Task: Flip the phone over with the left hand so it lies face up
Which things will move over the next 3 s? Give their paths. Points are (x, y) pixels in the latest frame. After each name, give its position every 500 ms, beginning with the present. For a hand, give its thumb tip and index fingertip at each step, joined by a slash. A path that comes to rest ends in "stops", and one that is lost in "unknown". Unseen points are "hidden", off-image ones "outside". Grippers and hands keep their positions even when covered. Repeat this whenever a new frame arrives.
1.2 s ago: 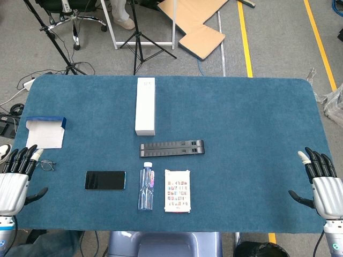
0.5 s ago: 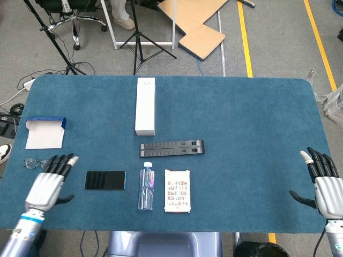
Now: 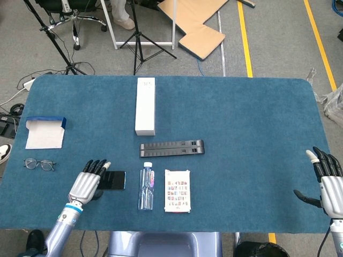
smartphone with light blue back: (106, 180) (106, 179) (106, 179) (104, 185) (105, 182) (106, 173) (107, 171)
left hand: (102, 191)/(110, 163) (104, 190)/(111, 165) (103, 189)/(111, 168) (101, 194)/(110, 177) (101, 184)/(112, 175) (110, 167)/(119, 147) (78, 168)/(81, 134)
right hand: (294, 191)/(307, 151) (293, 191)/(305, 151) (292, 191)/(304, 152) (291, 191)/(302, 152) stops

